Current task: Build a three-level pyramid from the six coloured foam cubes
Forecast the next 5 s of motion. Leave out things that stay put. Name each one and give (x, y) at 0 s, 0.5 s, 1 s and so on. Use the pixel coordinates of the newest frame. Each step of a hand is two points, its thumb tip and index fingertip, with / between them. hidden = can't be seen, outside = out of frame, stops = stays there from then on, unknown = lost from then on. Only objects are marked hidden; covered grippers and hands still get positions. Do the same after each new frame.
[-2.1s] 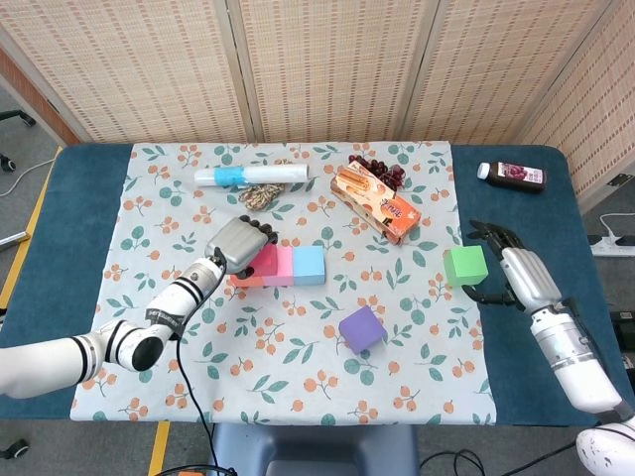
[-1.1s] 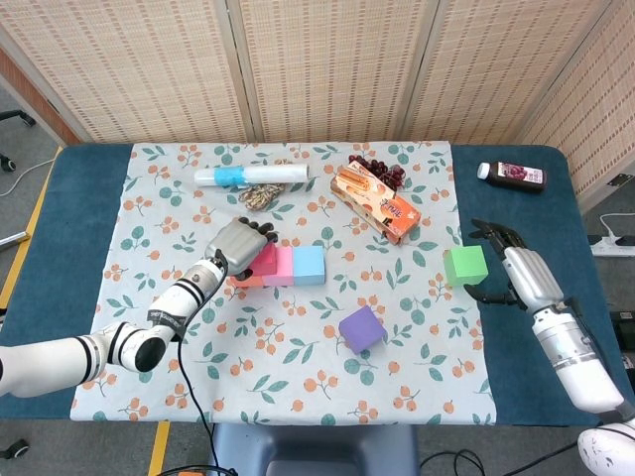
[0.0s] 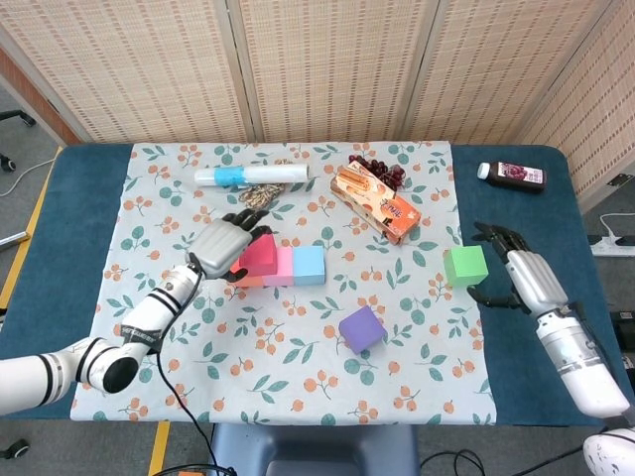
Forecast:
purple foam cube: (362, 329) (362, 329) (362, 329) (362, 329) (358, 324) (338, 290) (314, 251) (299, 253) stops
left robot hand: (246, 271)/(271, 231) (203, 277)/(219, 234) (189, 294)/(203, 252) (185, 300)/(199, 257) (179, 299)/(192, 255) (182, 302)/(196, 258) (187, 306)/(202, 263) (185, 307)/(199, 264) (184, 310)/(197, 267) stops
right robot hand: (468, 288)/(471, 238) (428, 324)/(413, 272) (393, 339)/(362, 291) (382, 342)/(352, 303) (373, 338)/(350, 302) (350, 304)/(333, 267) (324, 267)/(312, 227) (307, 267)/(295, 229) (303, 266)/(292, 228) stops

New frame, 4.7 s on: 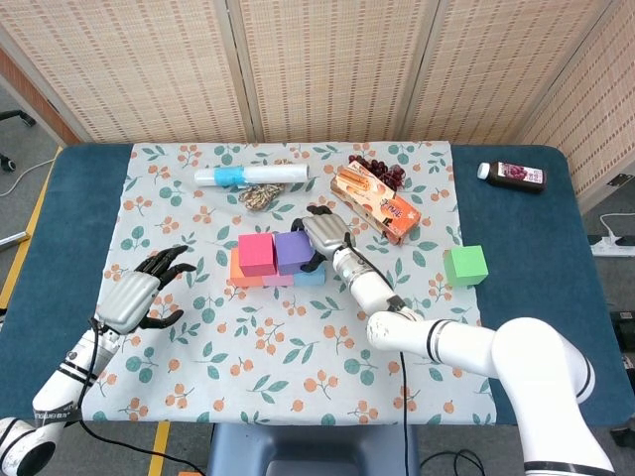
left robot hand: (183, 311)/(195, 269) (183, 311)/(196, 270) (184, 312)/(196, 270) (184, 312)/(197, 270) (184, 313)/(197, 271) (185, 313)/(200, 271) (181, 303)/(195, 265) (197, 298)/(213, 259) (210, 294)/(227, 254) (216, 292)/(234, 252) (218, 293)/(237, 254)
right robot hand: (301, 268)/(292, 230) (301, 268)/(292, 230) (301, 268)/(293, 230) (300, 268)/(292, 231) (299, 269)/(291, 230) (299, 271)/(288, 214) (307, 269)/(295, 209) (313, 278)/(303, 219) (316, 285)/(306, 226) (310, 290)/(300, 233) (314, 294)/(304, 236)

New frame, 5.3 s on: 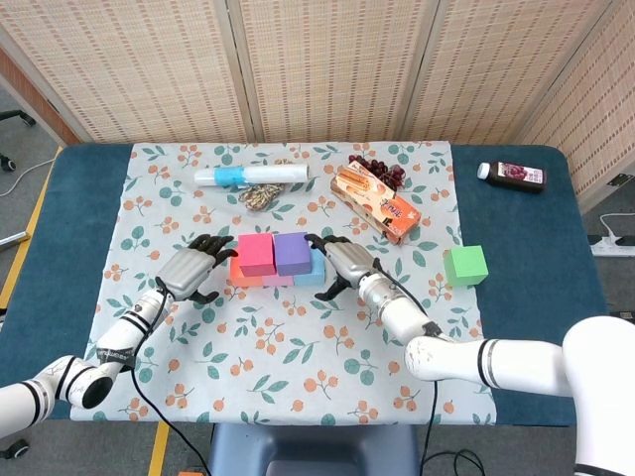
green foam cube: (465, 266) (465, 266) (465, 266) (465, 266) (465, 266) (465, 266) (465, 266) (452, 266) (404, 265) (314, 257) (287, 245)
left robot hand: (218, 294)/(238, 255) (222, 294)/(241, 255) (221, 294)/(241, 255) (208, 292)/(226, 251) (192, 295)/(208, 252) (182, 304)/(194, 259) (178, 307)/(189, 262) (176, 309)/(185, 264) (176, 313)/(187, 272) (185, 317)/(196, 277) (185, 316)/(195, 276)
right robot hand: (316, 296)/(305, 237) (314, 296)/(303, 237) (314, 297)/(303, 237) (335, 287)/(324, 225) (387, 277)/(375, 214) (452, 276)/(440, 216) (468, 282)/(455, 229) (455, 284)/(444, 241) (409, 284)/(397, 242) (321, 274)/(303, 230) (293, 262)/(277, 220)

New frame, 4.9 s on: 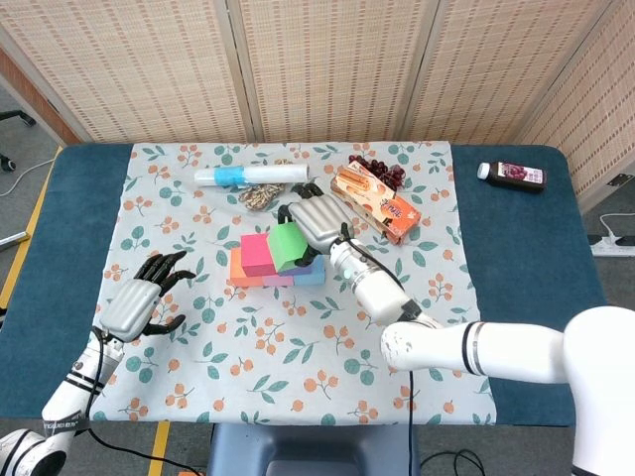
green foam cube: (289, 246) (276, 240) (267, 239) (267, 239) (268, 240) (267, 237) (275, 237) (273, 239) stops
right robot hand: (296, 263)/(279, 221) (283, 257)/(266, 209) (279, 258)/(255, 191) (287, 254)/(260, 194) (283, 255)/(261, 213) (280, 253)/(261, 211) (284, 255)/(273, 211) (282, 257)/(272, 214) (281, 257)/(271, 214) (281, 259)/(269, 211) (281, 260)/(267, 203)

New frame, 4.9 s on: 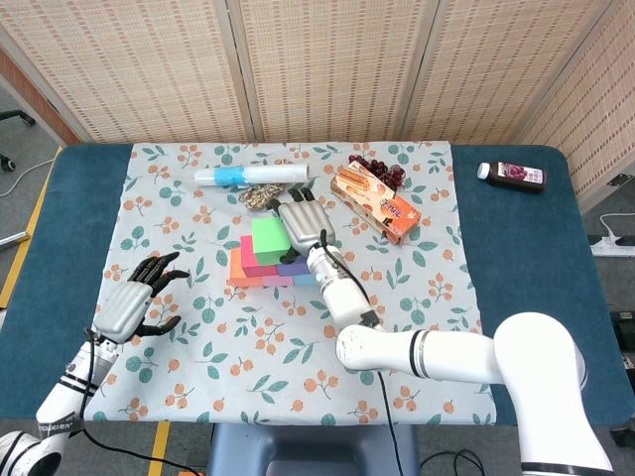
left robot hand: (180, 316)/(189, 275) (181, 316)/(190, 275) (179, 316)/(189, 275) (188, 313)/(200, 274) (202, 303)/(212, 267) (214, 295)/(224, 257) (224, 298)/(236, 261) (226, 302)/(238, 265) (227, 304)/(241, 268) (231, 306)/(244, 270) (223, 297)/(236, 262)
right robot hand: (281, 260)/(267, 206) (283, 261)/(267, 193) (289, 261)/(275, 191) (333, 252)/(324, 189) (350, 247)/(342, 192) (331, 242)/(326, 190) (316, 245)/(311, 195) (316, 248)/(318, 205) (317, 266)/(323, 235) (310, 274)/(315, 244) (305, 271)/(310, 239)

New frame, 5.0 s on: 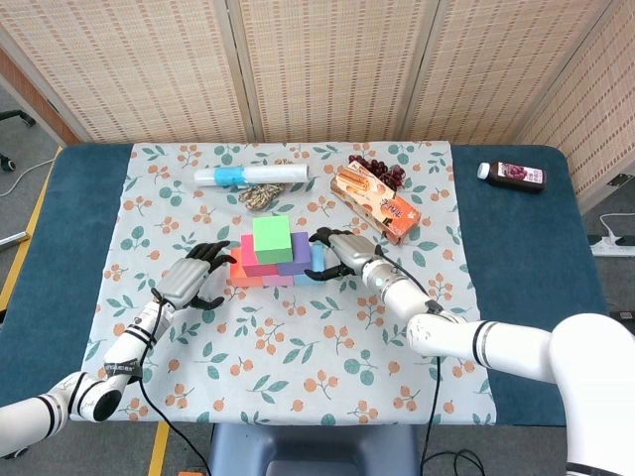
left robot hand: (223, 297)/(236, 262) (227, 298)/(239, 261) (222, 300)/(237, 265) (232, 300)/(244, 266) (230, 298)/(242, 265) (229, 298)/(241, 262) (213, 300)/(226, 264) (196, 310)/(207, 275) (215, 310)/(228, 276) stops
right robot hand: (305, 271)/(310, 239) (305, 273)/(310, 240) (311, 275)/(315, 242) (306, 284)/(311, 249) (306, 286)/(310, 251) (307, 285)/(311, 250) (320, 282)/(324, 245) (331, 286)/(336, 251) (321, 291)/(327, 257) (315, 290)/(322, 257) (315, 290)/(322, 256)

